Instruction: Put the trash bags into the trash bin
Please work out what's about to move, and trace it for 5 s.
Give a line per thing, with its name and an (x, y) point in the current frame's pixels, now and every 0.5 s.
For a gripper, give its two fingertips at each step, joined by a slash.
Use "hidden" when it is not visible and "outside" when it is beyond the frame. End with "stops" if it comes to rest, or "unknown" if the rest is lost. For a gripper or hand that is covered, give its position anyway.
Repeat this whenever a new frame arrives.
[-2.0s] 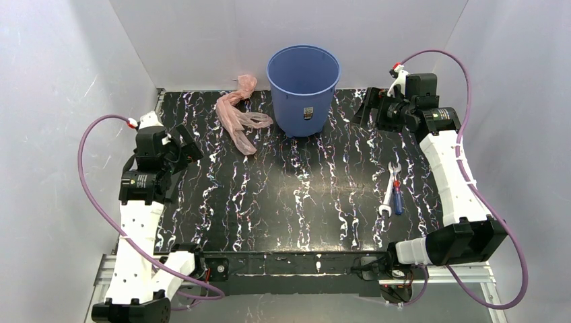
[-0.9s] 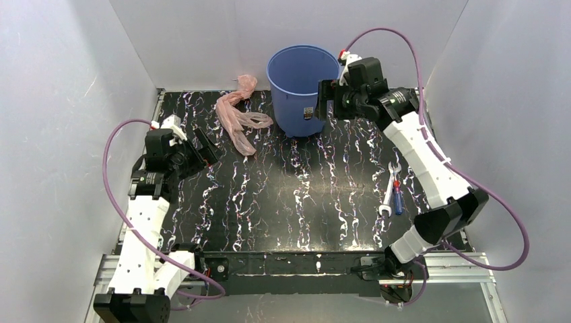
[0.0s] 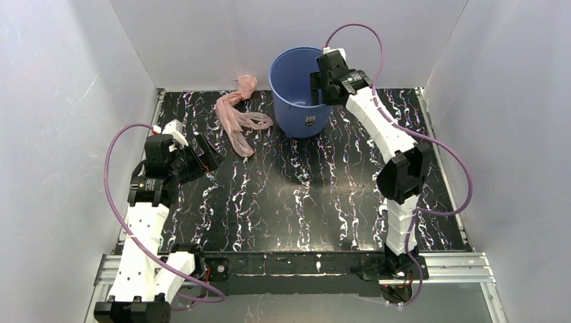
blue trash bin: (302, 91) (302, 89) (302, 88) (302, 88) (307, 93) (314, 104) (320, 119) (327, 120) stops
robot's left gripper: (198, 168)/(223, 160) (198, 168)/(223, 160) (201, 168)/(226, 160) (201, 168)/(226, 160) (200, 169)/(225, 161) (201, 169)/(226, 161) (203, 169)/(228, 161) (212, 166)/(233, 156) (225, 159)/(242, 149) (230, 154)/(242, 146) (233, 157)/(241, 151)
robot's right gripper: (320, 102)/(345, 100) (330, 97)/(356, 94) (327, 96)/(353, 93) (326, 77)/(347, 80) (339, 88)/(347, 88) (351, 91)/(353, 91) (359, 104)/(363, 104) (350, 100)/(375, 99) (354, 111)/(376, 110) (350, 138)/(367, 137) (339, 146)/(350, 145)

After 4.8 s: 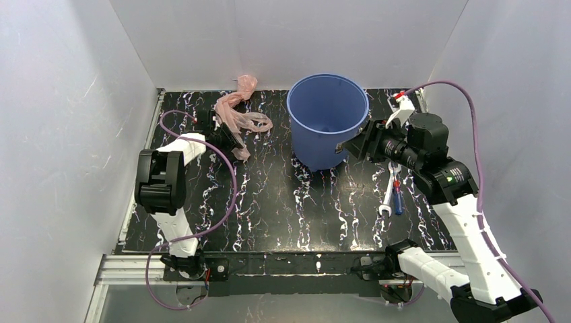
pink plastic bag: (239, 117) (239, 118) (233, 139) (230, 161) (229, 171) (228, 174) (222, 177) (220, 177) (224, 175) (255, 184) (270, 190)
robot's left gripper: (232, 154)/(241, 148) (235, 157)/(238, 155) (232, 174)/(233, 173) (237, 203)/(238, 203) (243, 210)/(244, 210) (238, 215)/(239, 215) (232, 219)/(233, 219) (229, 220)/(230, 220) (223, 220)/(228, 218) (225, 232)/(241, 225) (238, 228)/(250, 224)
robot's right gripper: (343, 143)/(356, 143) (333, 152)/(343, 150) (327, 167)/(336, 164) (297, 227)/(306, 215) (285, 227)/(295, 208) (278, 210)/(283, 192) (264, 198)/(266, 184) (260, 195)/(260, 189) (260, 181)/(260, 181) (293, 209)/(293, 209) (300, 216)/(300, 216)

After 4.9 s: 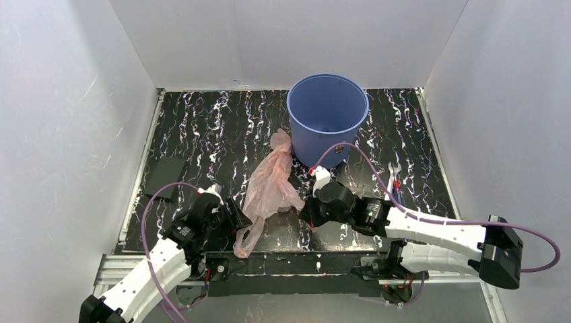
pink plastic bag: (269, 190) (271, 188) (273, 182) (274, 173) (274, 163) (280, 176) (283, 185) stops
blue trash bin: (327, 120) (327, 120) (327, 120) (326, 115) (325, 108) stops
robot's left gripper: (237, 228)/(250, 224) (242, 235)/(253, 232) (252, 235)/(255, 235) (257, 214)/(258, 214) (254, 209)/(255, 209) (240, 222)/(253, 220) (254, 229)/(262, 227) (262, 233)/(268, 232) (265, 231)/(270, 230) (274, 230)/(279, 230) (284, 235)/(289, 236)
robot's right gripper: (299, 215)/(299, 215) (302, 209)/(302, 209) (302, 198)/(302, 198) (312, 168)/(312, 168) (319, 152)/(319, 152) (319, 192)/(319, 192) (324, 211)/(324, 211) (321, 211)/(321, 211) (317, 211)/(317, 211) (314, 211)/(314, 211) (312, 210)/(312, 210)

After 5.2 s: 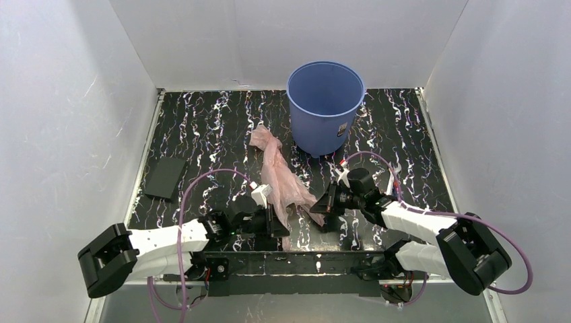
pink plastic bag: (282, 182) (284, 178) (275, 176) (264, 170) (253, 164) (258, 183) (257, 177) (266, 180) (274, 182) stops
robot's left gripper: (287, 232)/(288, 232) (279, 224)/(280, 224) (224, 144)/(225, 145) (242, 200)/(243, 200) (241, 212)/(242, 212) (201, 131)/(202, 131) (233, 198)/(234, 197) (240, 230)/(242, 230) (248, 234)/(262, 234) (261, 234)/(262, 234) (258, 231)/(259, 231)
robot's right gripper: (311, 209)/(311, 209) (309, 211)/(309, 211) (290, 111)/(290, 111) (296, 178)/(296, 178) (298, 182)/(298, 182) (255, 104)/(255, 104) (296, 178)/(296, 178) (311, 214)/(311, 214) (315, 220)/(315, 220) (311, 220)/(313, 219) (313, 225)/(322, 221)

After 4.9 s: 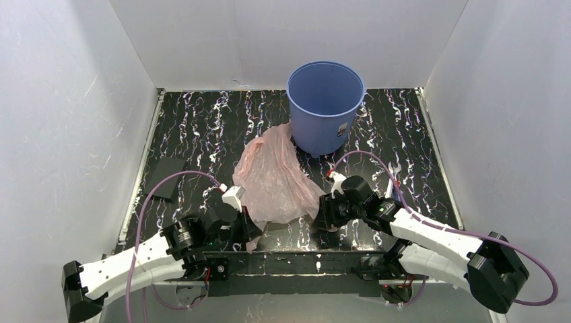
pink plastic bag: (274, 181) (255, 174) (262, 166) (267, 176) (272, 190) (276, 204) (277, 209) (278, 210) (278, 210) (279, 214) (279, 219)
robot's left gripper: (259, 231)/(260, 231) (241, 201)/(242, 201) (247, 201)/(248, 201) (237, 213)/(239, 213) (239, 238)/(257, 240) (206, 214)/(234, 218) (208, 193)/(239, 199) (227, 173)/(252, 172) (242, 171)/(257, 172) (251, 168)/(253, 168) (246, 172)/(247, 172)
robot's right gripper: (313, 224)/(322, 221) (290, 180)/(290, 180) (295, 184)/(295, 184) (301, 191)/(301, 191) (325, 230)/(325, 230) (334, 240)/(334, 240) (323, 213)/(339, 207) (309, 184)/(321, 181) (300, 179)/(310, 176) (295, 179)/(307, 175) (286, 175)/(301, 171)

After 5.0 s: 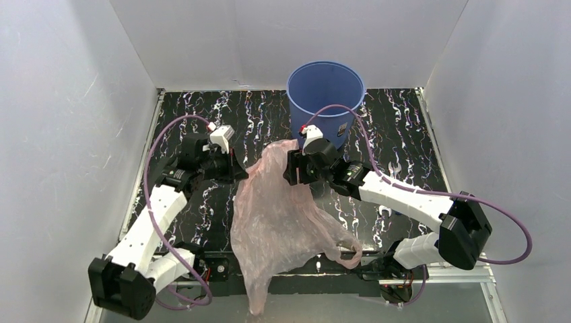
pink plastic bag: (279, 220) (276, 228) (274, 232) (267, 224) (252, 213) (245, 207) (245, 205) (246, 206) (249, 207) (252, 201) (258, 182)
robot's left gripper: (246, 175)/(247, 175) (241, 188)/(242, 188) (240, 190)/(241, 191) (218, 185)/(220, 185) (202, 170)/(203, 170) (193, 160)/(195, 160) (184, 166)/(209, 159) (215, 194)/(237, 193) (204, 207)/(228, 201) stops
robot's right gripper: (284, 174)/(300, 170) (280, 169)/(294, 165) (283, 171)/(283, 171) (302, 156)/(302, 156) (304, 163)/(304, 163) (282, 148)/(291, 145) (297, 195)/(308, 188) (294, 216)/(306, 208) (260, 203)/(271, 194) (269, 198)/(269, 197) (262, 163)/(262, 163)

